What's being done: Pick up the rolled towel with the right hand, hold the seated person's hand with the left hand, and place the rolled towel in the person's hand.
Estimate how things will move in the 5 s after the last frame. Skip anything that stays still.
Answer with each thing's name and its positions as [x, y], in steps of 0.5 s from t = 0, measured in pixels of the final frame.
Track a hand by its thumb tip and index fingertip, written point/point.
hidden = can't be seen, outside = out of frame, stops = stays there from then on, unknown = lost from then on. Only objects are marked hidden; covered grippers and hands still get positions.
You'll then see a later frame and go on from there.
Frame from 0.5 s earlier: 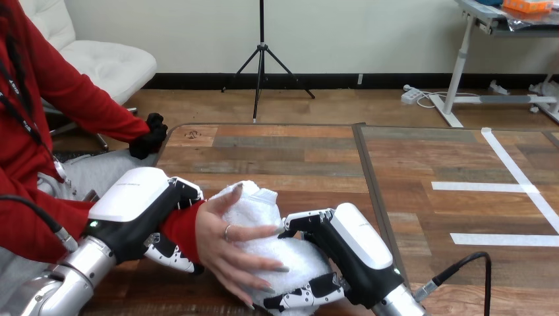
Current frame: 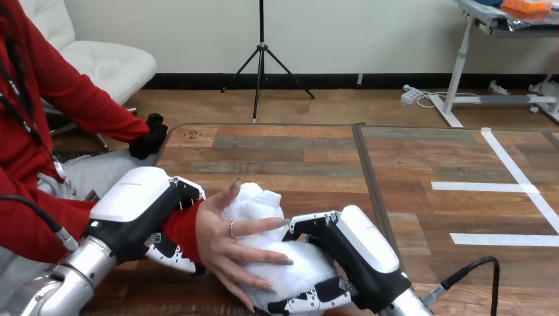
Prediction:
white rolled towel: [273, 252] [275, 260] [276, 267] [278, 274] [279, 268] [281, 262] [286, 259] [286, 257] [284, 252] [285, 248] [286, 238]
left robot hand: [203, 271]/[201, 206] [201, 273]/[199, 210] [199, 276]/[198, 214] [197, 278]/[197, 217] [197, 270]/[199, 210] [201, 261]/[202, 202] [204, 255]/[206, 194] [208, 251]/[211, 187] [215, 255]/[218, 169] [221, 255]/[218, 149] [227, 246]/[223, 139]
right robot hand: [267, 308]/[283, 239] [277, 311]/[284, 247] [286, 313]/[284, 255] [295, 315]/[285, 263] [291, 315]/[285, 258] [279, 315]/[288, 251] [270, 315]/[290, 247] [270, 312]/[292, 240] [273, 306]/[290, 226] [271, 294]/[289, 215] [269, 273]/[286, 198]
person's bare hand (left in image): [239, 181]/[287, 223] [247, 191]/[286, 226] [254, 200]/[285, 230] [262, 210]/[284, 234] [255, 206]/[283, 227] [259, 197]/[287, 223] [267, 185]/[294, 224] [261, 193]/[292, 218] [254, 189]/[283, 206] [251, 187]/[278, 198] [248, 176]/[277, 184]

